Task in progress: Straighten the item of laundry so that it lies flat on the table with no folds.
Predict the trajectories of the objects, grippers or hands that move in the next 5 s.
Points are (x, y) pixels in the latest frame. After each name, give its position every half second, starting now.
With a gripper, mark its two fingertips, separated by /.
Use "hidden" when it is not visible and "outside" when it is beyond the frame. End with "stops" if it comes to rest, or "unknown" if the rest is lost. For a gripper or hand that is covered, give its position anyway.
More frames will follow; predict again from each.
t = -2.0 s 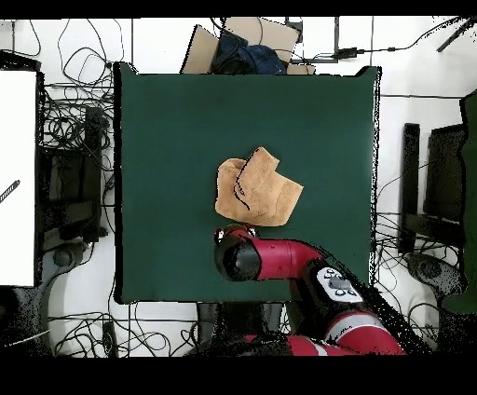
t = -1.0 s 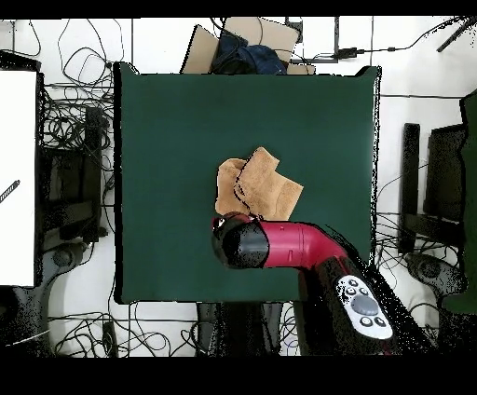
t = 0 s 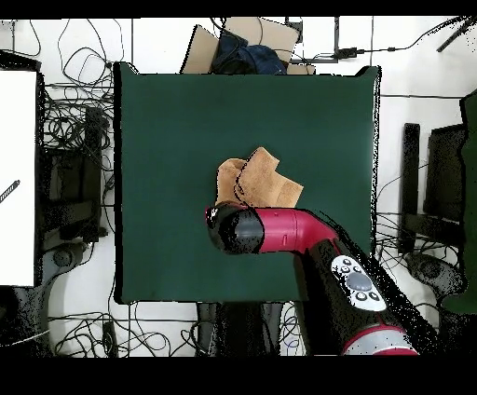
gripper: (219, 211)/(234, 208) (219, 207)/(234, 204) (228, 200)/(243, 198) (251, 193)/(266, 192) (259, 193)/(274, 192) (253, 202)/(268, 200) (252, 203)/(266, 201) (251, 202)/(265, 200) (249, 199)/(263, 197) stops

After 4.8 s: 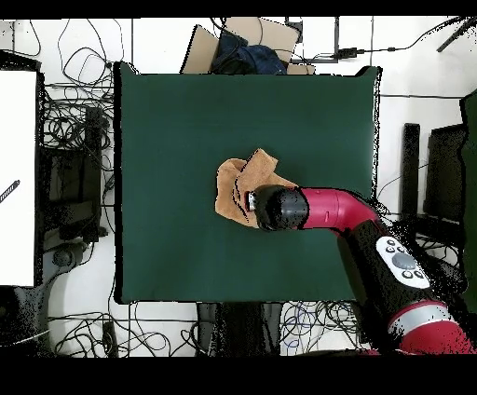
gripper: (251, 197)/(265, 195) (252, 197)/(266, 195) (254, 196)/(269, 194) (255, 198)/(269, 197) (250, 198)/(264, 196) (249, 197)/(263, 196) (254, 190)/(269, 188) (258, 182)/(273, 179) (253, 192)/(269, 189) (245, 229)/(260, 225) (235, 246)/(250, 240)

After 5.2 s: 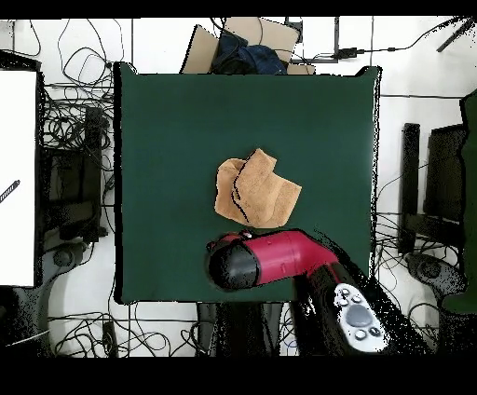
gripper: (219, 239)/(234, 233) (221, 235)/(236, 229) (234, 243)/(249, 238) (230, 244)/(245, 239) (232, 243)/(247, 239) (235, 251)/(250, 247) (234, 264)/(249, 259) (228, 256)/(242, 252) (221, 239)/(235, 234) (222, 222)/(237, 218) (225, 210)/(240, 206)

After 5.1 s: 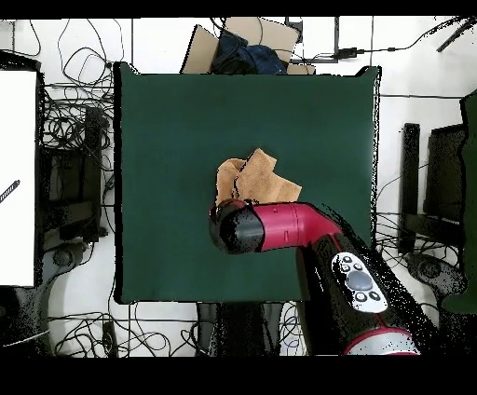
gripper: (225, 209)/(240, 205) (224, 200)/(239, 196) (218, 190)/(233, 186) (215, 184)/(230, 181) (216, 181)/(230, 177) (213, 183)/(227, 179) (208, 188)/(222, 185) (210, 194)/(224, 190) (213, 192)/(227, 189) (214, 193)/(228, 189) (218, 194)/(232, 191)

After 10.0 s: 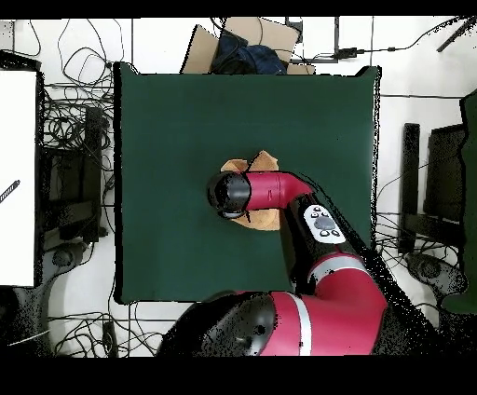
gripper: (219, 196)/(233, 193) (219, 196)/(233, 193) (219, 196)/(233, 193) (219, 196)/(233, 193) (216, 193)/(230, 190) (216, 196)/(231, 192) (217, 194)/(232, 192) (223, 194)/(238, 192) (228, 194)/(243, 192) (238, 191)/(253, 190) (239, 188)/(255, 187)

